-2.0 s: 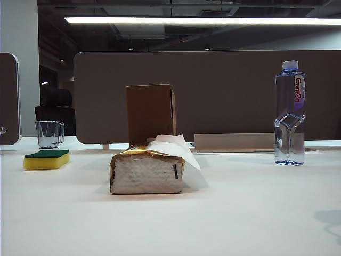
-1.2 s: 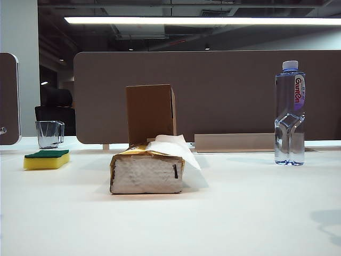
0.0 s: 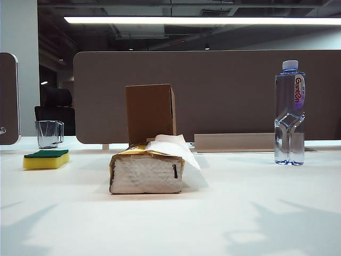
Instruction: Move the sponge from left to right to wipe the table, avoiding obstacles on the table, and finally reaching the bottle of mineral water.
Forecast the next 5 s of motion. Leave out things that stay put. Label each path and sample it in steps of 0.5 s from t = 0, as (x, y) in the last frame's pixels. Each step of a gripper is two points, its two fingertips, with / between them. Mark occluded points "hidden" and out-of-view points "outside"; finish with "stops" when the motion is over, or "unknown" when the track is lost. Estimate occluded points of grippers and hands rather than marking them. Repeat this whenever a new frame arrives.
robot's left gripper: outside outside outside (15, 64)/(52, 50) (23, 94)/(57, 83) (34, 126)/(66, 117) (36, 144)/(67, 135) (36, 157)/(68, 149) (35, 160)/(66, 151) (38, 164)/(64, 157) (45, 162)/(57, 159)
robot's right gripper: outside outside outside outside outside outside outside/(234, 11) outside/(235, 14) stops

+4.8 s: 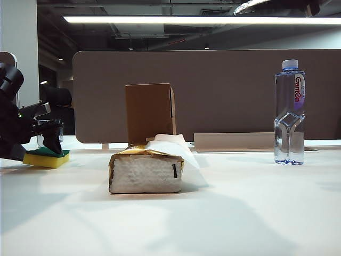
yellow and green sponge: (46, 158) (46, 158) (46, 159) (44, 161) (37, 164) (30, 168) (22, 171) (10, 180) (3, 188) (1, 193) (1, 196)
robot's left gripper: (38, 164)/(64, 157) (46, 163)/(54, 160) (50, 164)/(52, 163) (48, 166)/(50, 166) (44, 169)/(45, 168) (38, 176)/(40, 175) (25, 181)/(27, 181) (5, 190)/(7, 189) outside outside outside
robot's right gripper: outside/(235, 14) outside/(235, 13) outside/(235, 13) outside/(235, 13) outside/(235, 13) outside/(235, 13) outside/(235, 13) outside/(235, 13) outside/(254, 10) outside outside

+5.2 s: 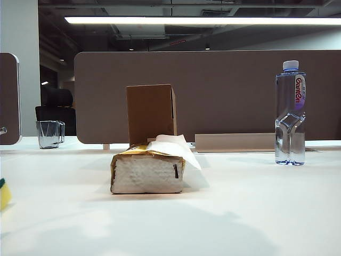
yellow and green sponge: (1, 196) (3, 205) (17, 210) (43, 216) (90, 212) (121, 210) (128, 211) (131, 213) stops
robot's left gripper: outside outside outside/(2, 223) (51, 225)/(54, 224) (89, 225)/(92, 223) (132, 218)/(135, 217) (129, 220)/(147, 210) (120, 218)/(158, 195) (112, 216)/(158, 189) (112, 171)/(154, 141) (102, 99)/(142, 76)

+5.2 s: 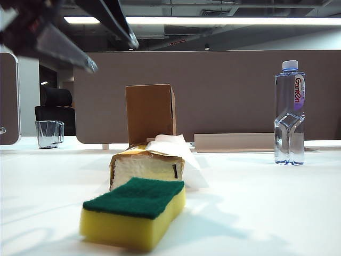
yellow and green sponge: (133, 213) (133, 213) (133, 213) (133, 213) (133, 213) (133, 213) (132, 213) (131, 213) (134, 212) (144, 206) (158, 205)
robot's left gripper: (99, 71)/(137, 47) (13, 33)/(49, 13) outside outside outside outside outside outside outside outside outside
robot's right gripper: outside outside outside/(301, 44) (204, 47)/(250, 108) (145, 123)/(201, 176) (138, 177)/(195, 221) (126, 180)/(178, 222) (119, 194)/(164, 229) (138, 213)/(163, 229) (155, 228)/(158, 230) (178, 229)/(180, 230)

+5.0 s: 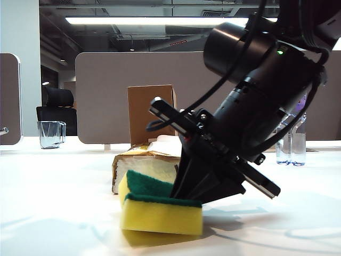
yellow and green sponge: (159, 205) (232, 202) (291, 198) (325, 191) (335, 185) (331, 176) (323, 170) (316, 167) (311, 165) (316, 167) (320, 169)
robot's right gripper: (179, 229)/(182, 230) (248, 225)/(251, 227) (311, 223)/(314, 224) outside outside outside (340, 192)/outside (329, 186)/(331, 186) (320, 180)/(334, 186) (326, 176)/outside (324, 169)/outside

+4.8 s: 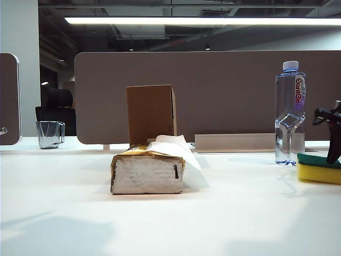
robot's right gripper: (329, 173)/outside (320, 161)/outside (321, 144)/(340, 151) (333, 105)/(339, 107) (333, 61)/outside outside outside outside outside outside outside

